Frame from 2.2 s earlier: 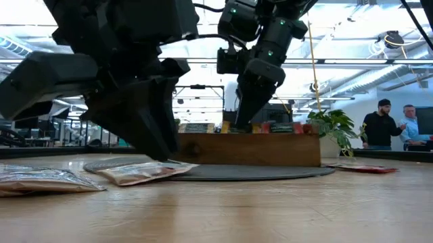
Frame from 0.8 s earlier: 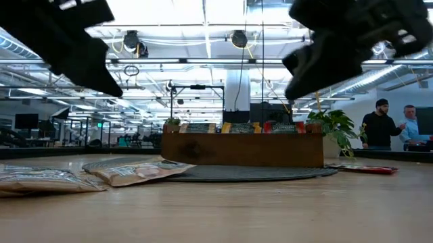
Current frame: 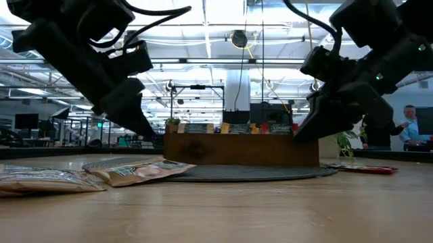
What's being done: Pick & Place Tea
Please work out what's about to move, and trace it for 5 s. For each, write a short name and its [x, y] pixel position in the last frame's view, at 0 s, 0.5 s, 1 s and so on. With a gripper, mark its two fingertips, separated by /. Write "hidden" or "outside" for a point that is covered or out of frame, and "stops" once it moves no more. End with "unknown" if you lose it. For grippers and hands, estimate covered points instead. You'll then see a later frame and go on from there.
tan tea packet: [141, 171] [141, 171] [141, 171] [141, 171] [150, 171] [160, 171] [169, 170] [180, 169] [197, 167] [206, 146] [220, 92]
tan tea packet: [42, 184] [42, 184] [42, 184] [42, 184] [46, 184] [49, 185] [53, 186] stops
round grey placemat: [210, 169] [210, 169] [210, 169] [210, 169] [212, 168] [214, 167] [216, 167] stops
left gripper: [150, 138]/[154, 136] [126, 147]/[132, 144] [102, 156]/[111, 153] [78, 165]/[89, 162] [98, 158]/[108, 154] [118, 150]/[127, 146] [138, 143]/[145, 138] [153, 164]/[160, 159] [165, 170]/[171, 165] [150, 155]/[157, 150] [103, 117]/[113, 113]
right gripper: [296, 143]/[294, 138] [263, 145]/[263, 143] [230, 147]/[232, 148] [198, 148]/[201, 153] [203, 156]/[206, 158] [208, 163]/[210, 163] [214, 170]/[215, 169] [212, 165]/[216, 169] [211, 158]/[216, 168] [215, 138]/[219, 142] [225, 82]/[229, 87]

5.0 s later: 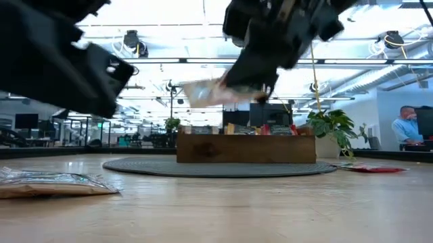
tan tea packet: [220, 92] [219, 93] [209, 103] [205, 120] [205, 130] [199, 136] [196, 138] stops
left gripper: [103, 117]/[113, 113] [46, 129]/[75, 127] [18, 140]/[55, 139] [16, 144]/[52, 144] [17, 145]/[53, 144] [18, 145]/[54, 144] [18, 145]/[54, 144] [22, 146]/[56, 146] [43, 141]/[70, 138] [156, 111]/[167, 107] [182, 109]/[188, 106]
right gripper: [225, 82]/[229, 87] [221, 84]/[225, 87] [208, 94]/[212, 95] [206, 109]/[211, 110] [207, 119]/[211, 120] [201, 126]/[206, 126] [195, 123]/[200, 126] [193, 104]/[198, 109] [220, 75]/[224, 78] [273, 60]/[288, 72] [295, 76]/[306, 73]

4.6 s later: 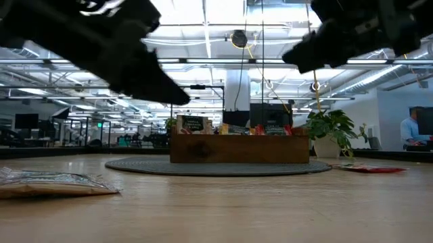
red tea packet: [369, 169] [369, 169] [369, 169] [369, 169] [369, 169] [369, 169] [369, 169] [360, 171] [349, 174] [347, 176] [347, 177]
left gripper: [183, 105]/[189, 100] [182, 110]/[187, 107] [180, 119]/[185, 116] [185, 126]/[189, 123] [208, 113]/[212, 110] [211, 117]/[216, 113] [216, 119]/[222, 114] [219, 115]/[224, 109] [220, 111]/[225, 105] stops
right gripper: [283, 58]/[301, 72] [298, 80]/[307, 73] [310, 96]/[311, 74] [309, 96]/[311, 75] [315, 100]/[313, 80] [339, 118]/[337, 91] [358, 134]/[357, 102] [353, 148]/[355, 131] [346, 162]/[351, 163] [356, 166]/[361, 171] [382, 171]/[390, 176]

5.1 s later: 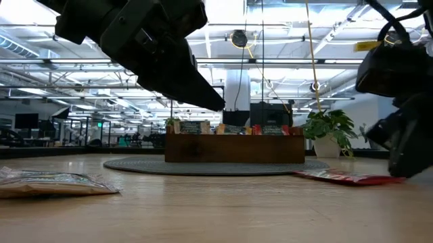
red tea packet: [348, 178] [348, 178] [344, 178] [339, 177] [339, 176] [344, 174] [355, 172] [360, 170] [357, 166] [340, 146] [307, 122]
left gripper: [219, 111]/[225, 105] [219, 110]/[225, 104] [217, 113]/[223, 107] [240, 111]/[248, 103] [283, 143]/[290, 136] [320, 175]/[327, 169] [331, 175]/[337, 169] [338, 175]/[344, 169] [335, 176]/[342, 170] [273, 169]/[281, 164] [206, 165]/[215, 160]
right gripper: [391, 173]/[401, 178] [384, 168]/[392, 173] [380, 174]/[390, 179] [371, 140]/[378, 145] [368, 137]/[374, 142] [370, 150]/[376, 157] [374, 154]/[380, 165] [365, 158]/[372, 169] [353, 161]/[361, 167] [339, 139]/[345, 142] [308, 113]/[312, 115]

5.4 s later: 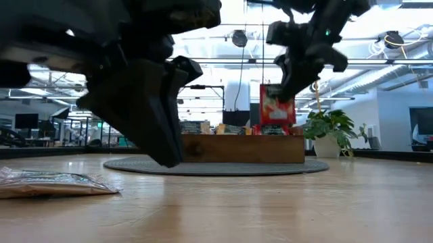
red tea packet: [277, 106] [273, 121] [275, 131] [274, 135] [273, 139] stops
tan vanilla tea packet: [44, 180] [44, 180] [44, 180] [44, 180] [44, 180] [49, 180] [76, 179] [102, 179] [125, 178] [132, 176] [140, 173]
tan tea packet: [53, 186] [53, 186] [53, 186] [53, 186] [53, 186] [54, 185] [60, 183] [66, 181] [72, 179] [77, 177] [83, 175]
left gripper: [170, 167]/[181, 161] [164, 168]/[175, 161] [170, 165]/[181, 158] [116, 129]/[126, 123] [62, 93]/[72, 87] [23, 69]/[32, 63] [46, 91]/[55, 85] [69, 113]/[78, 108] [88, 135]/[99, 130] [97, 162]/[109, 155] [106, 188]/[119, 179]
right gripper: [279, 101]/[281, 99] [273, 117]/[277, 115] [279, 128]/[283, 126] [268, 114]/[266, 101] [257, 101]/[248, 76] [246, 92]/[234, 60] [238, 101]/[232, 83] [230, 109]/[230, 107] [222, 116]/[229, 126] [213, 118]/[232, 130] [204, 119]/[234, 133]

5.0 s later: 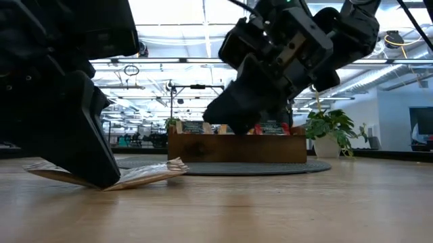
tan vanilla tea packet: [140, 173] [145, 173] [144, 173] [151, 172] [157, 171] [165, 164] [173, 157] [179, 109] [184, 79] [187, 116] [190, 130]
tan tea packet: [83, 175] [91, 176] [91, 176] [98, 176] [106, 176] [129, 177] [153, 177] [106, 179] [68, 181] stops
wooden tea box: [237, 147] [226, 147] [224, 147] [228, 147] stops
round grey placemat: [219, 165] [203, 165] stops
left gripper: [106, 188]/[119, 179] [113, 188]/[126, 179] [112, 188]/[125, 179] [116, 187]/[130, 179] [121, 187]/[134, 178] [134, 186]/[146, 178] [147, 186]/[158, 178] [81, 124]/[93, 116] [29, 79]/[42, 69] [34, 92]/[46, 83] [34, 97]/[46, 88]
right gripper: [204, 119]/[234, 133] [162, 128]/[166, 148] [157, 128]/[160, 150] [174, 143]/[179, 159] [191, 157]/[199, 169] [192, 160]/[200, 168] [193, 163]/[200, 167] [193, 110]/[198, 113] [193, 76]/[197, 78] [194, 112]/[198, 113] [197, 126]/[201, 128]

